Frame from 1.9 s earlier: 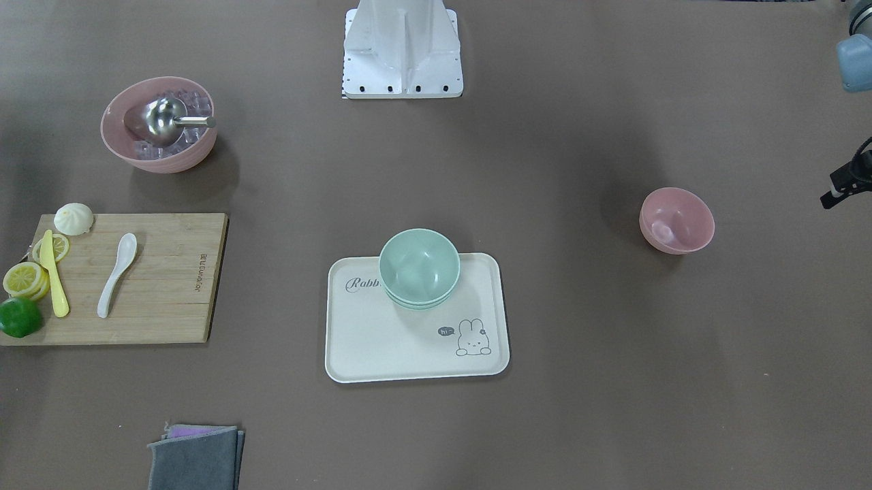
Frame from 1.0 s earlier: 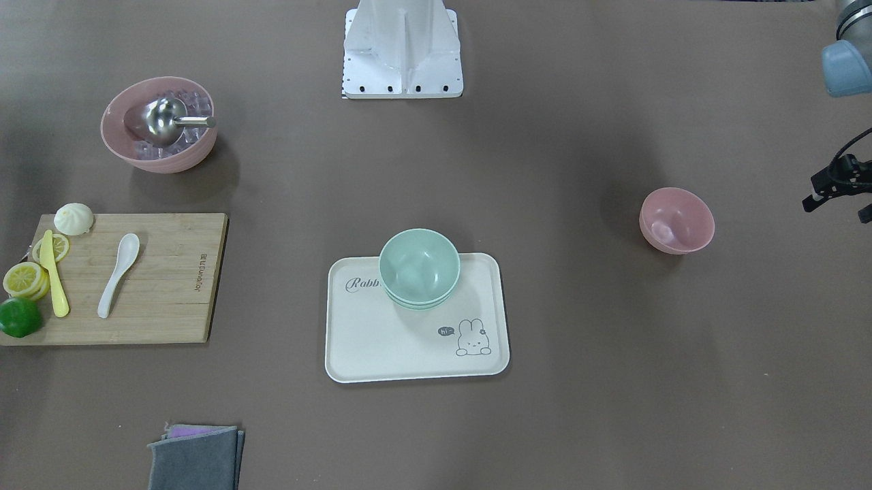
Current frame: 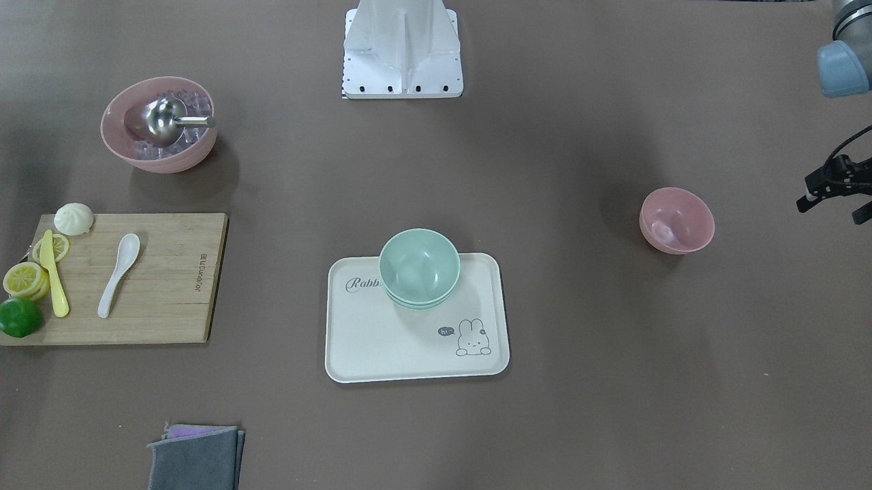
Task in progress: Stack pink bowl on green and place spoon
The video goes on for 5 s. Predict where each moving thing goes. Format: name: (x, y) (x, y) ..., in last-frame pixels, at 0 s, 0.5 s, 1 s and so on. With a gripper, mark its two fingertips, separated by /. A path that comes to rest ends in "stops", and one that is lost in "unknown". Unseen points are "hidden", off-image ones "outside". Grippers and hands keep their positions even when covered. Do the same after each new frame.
small pink bowl: (677, 220) (677, 220) (677, 220) (677, 220) (677, 220) (642, 228) (587, 240) (532, 252) (487, 258) (443, 264) (419, 267)
robot's left gripper: (853, 220)/(802, 209) (850, 217)/(798, 204) (810, 223)/(762, 214) (766, 228)/(721, 221) (737, 231)/(699, 224) (708, 231)/(698, 229) (652, 235)/(650, 235) (563, 260)/(561, 259) (507, 267)/(505, 267) (468, 264)/(464, 263) (477, 279)/(435, 271)
robot's right gripper: outside outside outside (3, 265)/outside (52, 275)/outside (103, 279)/(49, 291) (123, 278)/(73, 285) (124, 278)/(87, 282) (129, 279)/(103, 281) (125, 279)/(116, 280) (131, 284)/(122, 285)

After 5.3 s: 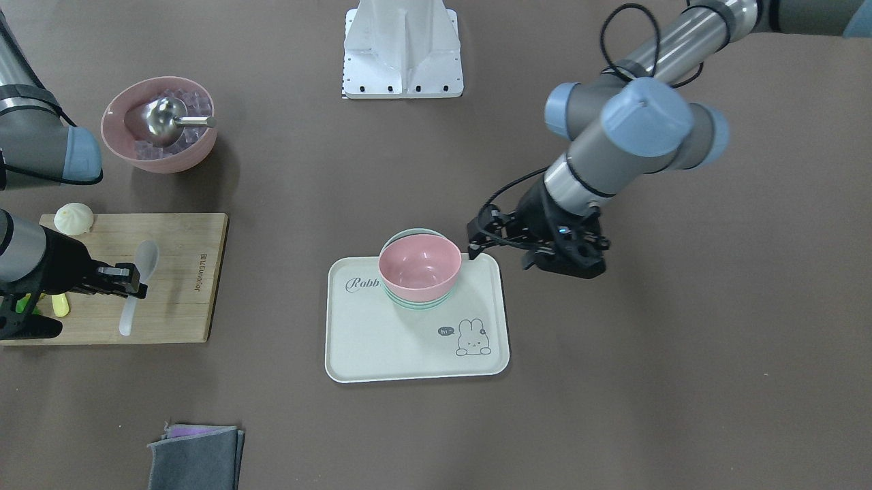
white spoon: (139, 284) (199, 286) (300, 271) (406, 255) (408, 253) stops
robot's left gripper: (520, 264)/(472, 254) (693, 245)/(649, 231) (756, 235)/(713, 219) (758, 234)/(715, 218) (759, 236)/(716, 220) (806, 247)/(761, 231) outside/(839, 226) outside/(851, 202) stops
robot's right gripper: (145, 293)/(136, 293) (276, 290)/(267, 289) (394, 264)/(385, 261) (407, 268)/(398, 265) (411, 272)/(369, 262) (239, 292)/(189, 285) (8, 281)/outside outside outside outside outside

